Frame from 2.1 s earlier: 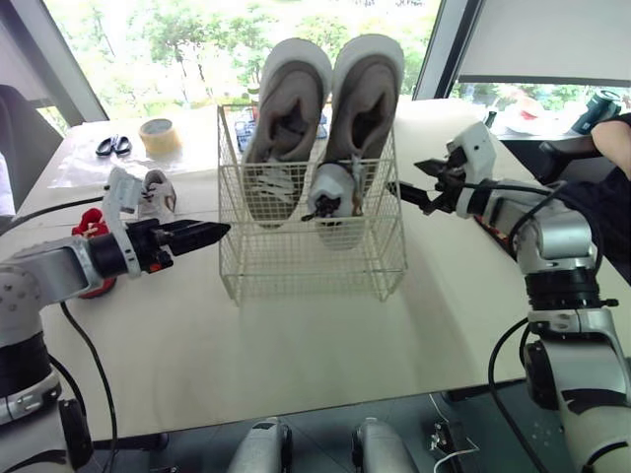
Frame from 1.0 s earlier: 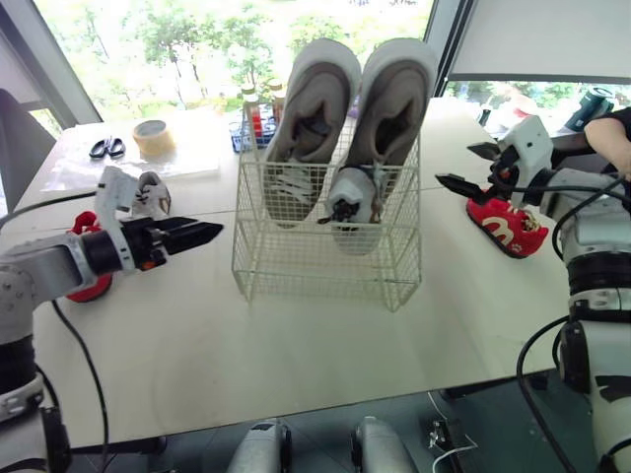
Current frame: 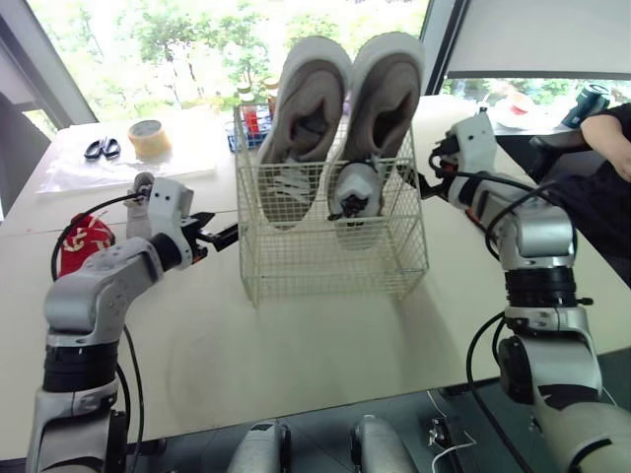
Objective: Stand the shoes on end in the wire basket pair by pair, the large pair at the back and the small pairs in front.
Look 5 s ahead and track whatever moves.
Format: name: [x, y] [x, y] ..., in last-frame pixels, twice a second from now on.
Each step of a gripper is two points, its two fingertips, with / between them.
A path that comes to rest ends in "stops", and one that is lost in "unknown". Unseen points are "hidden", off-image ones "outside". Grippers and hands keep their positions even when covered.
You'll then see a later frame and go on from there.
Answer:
white wire basket: [330, 208] [308, 207] [305, 208] [319, 205] stops
large grey sneaker: [301, 131] [276, 130] [272, 131] [290, 129] stops
large grey sneaker: [377, 126] [348, 122] [346, 122] [364, 122] [369, 121] stops
small white sneaker: [357, 204] [336, 199] [336, 201] [350, 200] stops
small white sneaker: [145, 208] [134, 212] [134, 212] [152, 207] [154, 205] [156, 205] [163, 205] [166, 205] [166, 205] [165, 195] [162, 171]
small red shoe: [87, 258] [74, 263] [75, 263] [92, 255] stops
left gripper: [248, 225]/[216, 214] [229, 223]/[192, 213] [216, 218]/[180, 203] [182, 189]/[150, 183] [161, 212]/[127, 204] [173, 216]/[139, 206] [180, 195]/[145, 188] [179, 199]/[149, 190] [168, 189]/[150, 183] [159, 173]/[151, 170] [153, 155]/[145, 152]
right gripper: [397, 169]/[434, 150] [374, 162]/[410, 144] [376, 186]/[408, 164] [416, 162]/[442, 108] [419, 146]/[445, 85] [418, 141]/[442, 75] [411, 146]/[436, 80] [404, 153]/[429, 90] [402, 159]/[427, 98] [404, 162]/[429, 101] [405, 164]/[431, 102]

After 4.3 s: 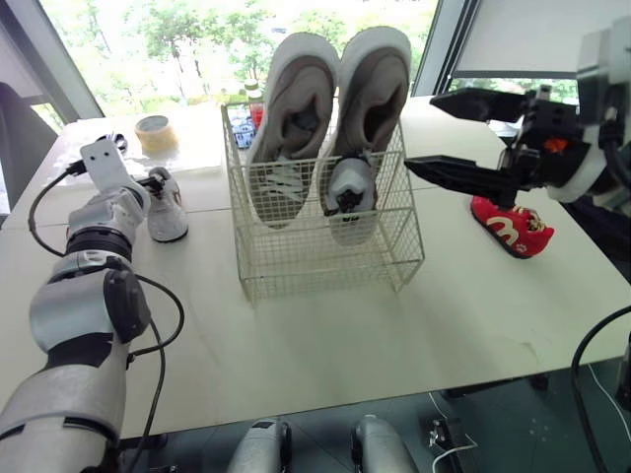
white wire basket: [321, 204] [323, 204] [324, 204] [324, 204] [323, 204] [325, 204] [332, 205] [335, 205] [340, 206] [346, 207] [349, 207]
large grey sneaker: [291, 128] [292, 128] [294, 128] [294, 128] [294, 128] [297, 129] [307, 130] [312, 130] [317, 132] [324, 134] [326, 134]
large grey sneaker: [367, 121] [368, 121] [370, 121] [370, 122] [369, 123] [372, 123] [378, 125] [381, 125] [387, 127] [393, 129] [395, 131]
small white sneaker: [351, 199] [352, 199] [353, 199] [354, 199] [353, 199] [356, 199] [361, 201] [363, 201] [369, 203] [374, 203] [377, 203]
small white sneaker: [166, 205] [163, 181] [160, 156] [152, 114] [190, 93] [270, 133] [280, 149] [286, 154] [292, 150] [293, 150] [299, 179]
small red shoe: [511, 224] [511, 224] [512, 224] [512, 225] [511, 225] [513, 226] [518, 229] [520, 230] [525, 233] [530, 236] [532, 237]
small red shoe: [94, 253] [94, 253] [94, 253] [94, 253] [94, 252] [97, 250] [103, 247] [106, 246] [111, 244] [119, 242] [123, 242]
left gripper: [162, 180]/[154, 177] [156, 162]/[148, 160] [150, 144]/[142, 142] [135, 104]/[126, 102] [170, 84]/[160, 83] [255, 126]/[246, 125] [266, 145]/[256, 146] [271, 150]/[261, 152] [276, 151]/[265, 153] [295, 170]/[260, 158] [306, 190]/[254, 169]
right gripper: [403, 162]/[429, 101] [404, 163]/[430, 102] [406, 165]/[432, 103] [403, 164]/[428, 104] [395, 164]/[415, 109] [391, 168]/[408, 112] [400, 165]/[419, 106] [405, 164]/[428, 103] [405, 167]/[427, 108] [403, 169]/[425, 110] [400, 171]/[422, 112]

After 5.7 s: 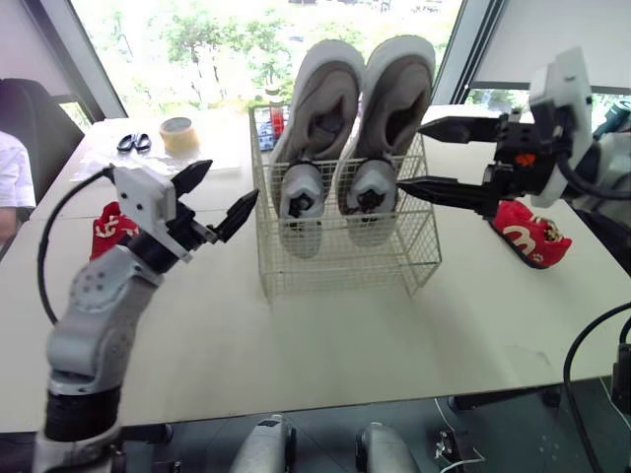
white wire basket: [342, 205] [340, 204] [334, 204] [329, 203] [325, 203] stops
large grey sneaker: [317, 132] [314, 130] [307, 130] [300, 129] [295, 129] stops
large grey sneaker: [388, 128] [386, 126] [379, 125] [372, 124] [367, 122] stops
small white sneaker: [371, 202] [370, 201] [364, 200] [358, 199] [355, 198] stops
small white sneaker: [302, 210] [300, 210] [294, 210] [289, 211] [286, 211] stops
small red shoe: [528, 234] [527, 232] [519, 228] [512, 224] [516, 188] [537, 103] [380, 89] [342, 146] [330, 150] [329, 160] [337, 113]
small red shoe: [114, 244] [111, 245] [106, 250] [100, 254] stops
left gripper: [259, 189]/[212, 160] [268, 236]/[262, 191] [277, 240]/[270, 196] [286, 245]/[278, 202] [289, 236]/[281, 197] [285, 209]/[276, 175] [276, 131]/[264, 122] [283, 152]/[264, 143] [284, 150]/[264, 145] [287, 157]/[268, 151] [292, 119]/[274, 118]
right gripper: [395, 183]/[417, 129] [495, 198]/[533, 166] [499, 217]/[535, 195] [503, 236]/[536, 225] [519, 217]/[546, 210] [552, 140]/[567, 128] [449, 129]/[473, 99] [409, 163]/[422, 132] [404, 165]/[416, 130] [397, 183]/[400, 127] [400, 142]/[414, 118]

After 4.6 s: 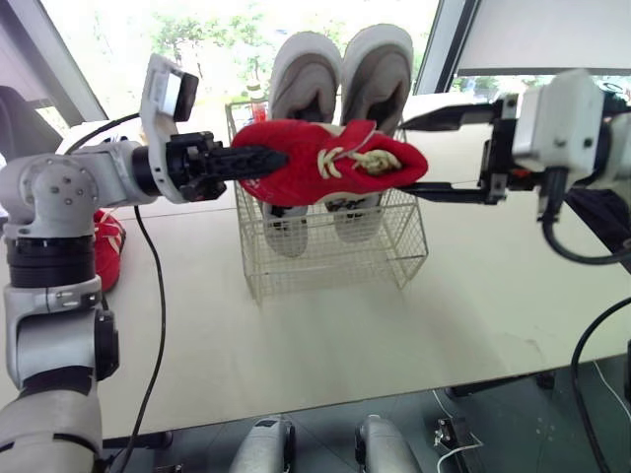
small red shoe: [328, 162] [339, 100] [354, 73] [368, 90] [379, 122] [381, 166] [384, 209] [376, 229] [361, 233] [347, 238] [347, 239]
left gripper: [288, 159]/[268, 153] [294, 109]/[276, 110] [306, 88]/[288, 91] [301, 101]/[285, 100] [283, 123]/[269, 115] [280, 140]/[264, 128] [276, 156]/[259, 142] [231, 176]/[212, 163] [157, 199]/[136, 190] [83, 222]/[60, 217] [145, 197]/[124, 183]
right gripper: [395, 187]/[397, 126] [401, 131]/[418, 116] [389, 67]/[414, 76] [382, 67]/[404, 72] [385, 114]/[399, 106] [390, 176]/[399, 145] [394, 238]/[399, 184] [397, 248]/[399, 179] [401, 222]/[399, 146] [405, 196]/[398, 112] [381, 232]/[377, 159]

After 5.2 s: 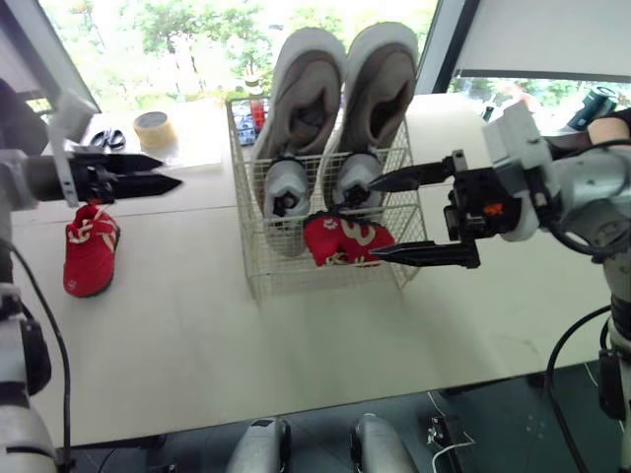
small red shoe: [348, 239] [347, 238] [346, 237] [347, 237] [372, 219] [403, 209] [406, 222] [399, 228] [394, 227] [397, 227] [400, 226]
small red shoe: [92, 250] [91, 251] [90, 252] [89, 252] [94, 250] [102, 248] [105, 247] [100, 249] [92, 254] [93, 251] [94, 249]
left gripper: [183, 182]/[164, 164] [228, 243]/[224, 208] [248, 267]/[249, 226] [251, 265]/[251, 225] [260, 259]/[259, 219] [266, 254]/[265, 214] [267, 252]/[265, 212] [259, 234]/[250, 198] [238, 197]/[216, 169] [92, 190]/[69, 190] [84, 229]/[64, 226]
right gripper: [369, 252]/[367, 185] [343, 255]/[351, 192] [331, 257]/[342, 198] [333, 247]/[336, 215] [371, 210]/[375, 196] [420, 199]/[431, 186] [428, 216]/[440, 206] [420, 245]/[443, 219] [425, 260]/[456, 204] [390, 219]/[380, 144] [394, 230]/[385, 148]

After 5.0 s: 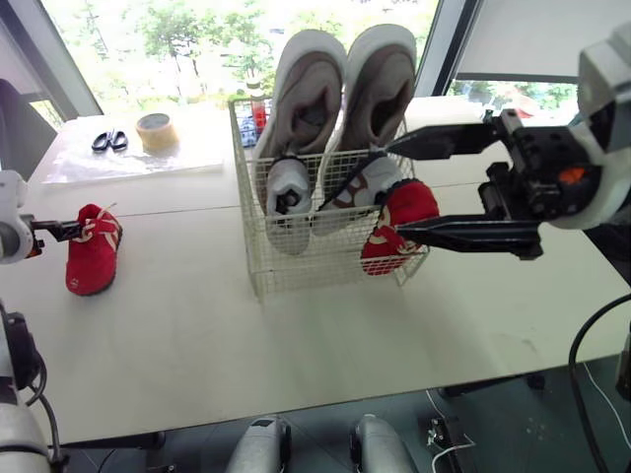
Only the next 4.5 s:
small red shoe: [94, 249] [90, 252] [88, 254] [131, 186] [191, 120] [235, 110] [252, 93] [266, 119] [279, 169] [303, 197]
left gripper: [84, 229]/[64, 226] [82, 241]/[61, 239] [82, 251]/[63, 250] [123, 187]/[109, 184] [178, 123]/[167, 118] [219, 111]/[207, 106] [234, 101]/[221, 98] [247, 133]/[234, 130] [260, 188]/[246, 184] [283, 215]/[270, 210]
right gripper: [394, 230]/[385, 148] [392, 231]/[389, 153] [389, 231]/[392, 157] [387, 222]/[392, 152] [384, 212]/[390, 150] [371, 214]/[378, 160] [368, 218]/[375, 169] [372, 220]/[379, 171] [375, 223]/[382, 172] [378, 227]/[385, 175]

